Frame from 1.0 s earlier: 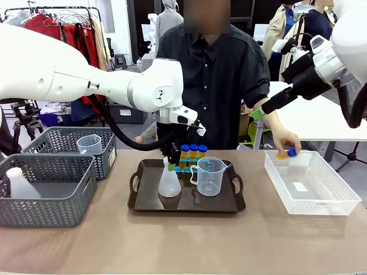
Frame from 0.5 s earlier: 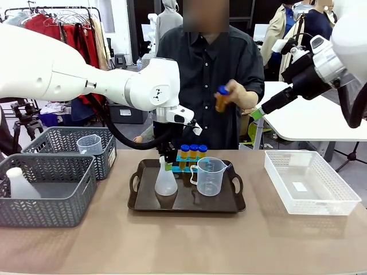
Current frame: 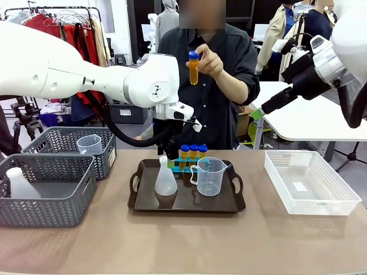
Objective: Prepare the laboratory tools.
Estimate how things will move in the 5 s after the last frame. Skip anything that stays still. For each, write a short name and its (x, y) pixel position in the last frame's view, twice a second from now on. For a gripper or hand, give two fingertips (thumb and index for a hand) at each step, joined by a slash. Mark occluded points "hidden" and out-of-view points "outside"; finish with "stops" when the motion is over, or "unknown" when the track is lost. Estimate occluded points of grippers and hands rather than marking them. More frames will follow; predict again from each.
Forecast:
blue-capped test tube with orange liquid: (194, 68) (197, 26) (198, 4) (200, 5) (190, 58) (176, 127) (175, 152) (175, 158) stops
left gripper: (171, 167)/(169, 160) (170, 164)/(169, 158) (171, 164)/(170, 158) (171, 164)/(170, 158) (173, 158)/(171, 153) (156, 130)/(157, 127) (136, 115)/(137, 112) (128, 110)/(129, 107) stops
hand on the left: outside outside outside outside (163, 147)/(161, 151) (165, 147)/(163, 151) (167, 147)/(164, 151) (171, 146)/(168, 150) (172, 147)/(169, 151) (173, 148)/(170, 153) (170, 148)/(167, 153)
hand on the right: (188, 64)/(196, 52) (191, 21)/(201, 20) (194, 2)/(204, 1) (195, 3)/(206, 1) (186, 54)/(192, 38) (177, 121)/(173, 115) (179, 142)/(173, 142) (203, 122)/(207, 127) (235, 142)/(239, 147) (239, 151)/(242, 156) (234, 151)/(237, 157)

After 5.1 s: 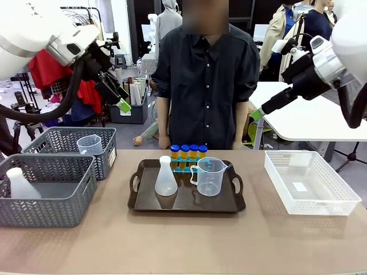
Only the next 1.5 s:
hand on the left: (169, 148)/(166, 153) (166, 148)/(163, 154) (161, 149)/(159, 154) (157, 150)/(154, 155)
hand on the right: (233, 151)/(236, 157) (228, 152)/(231, 158) (225, 152)/(228, 158) (222, 153)/(225, 159)

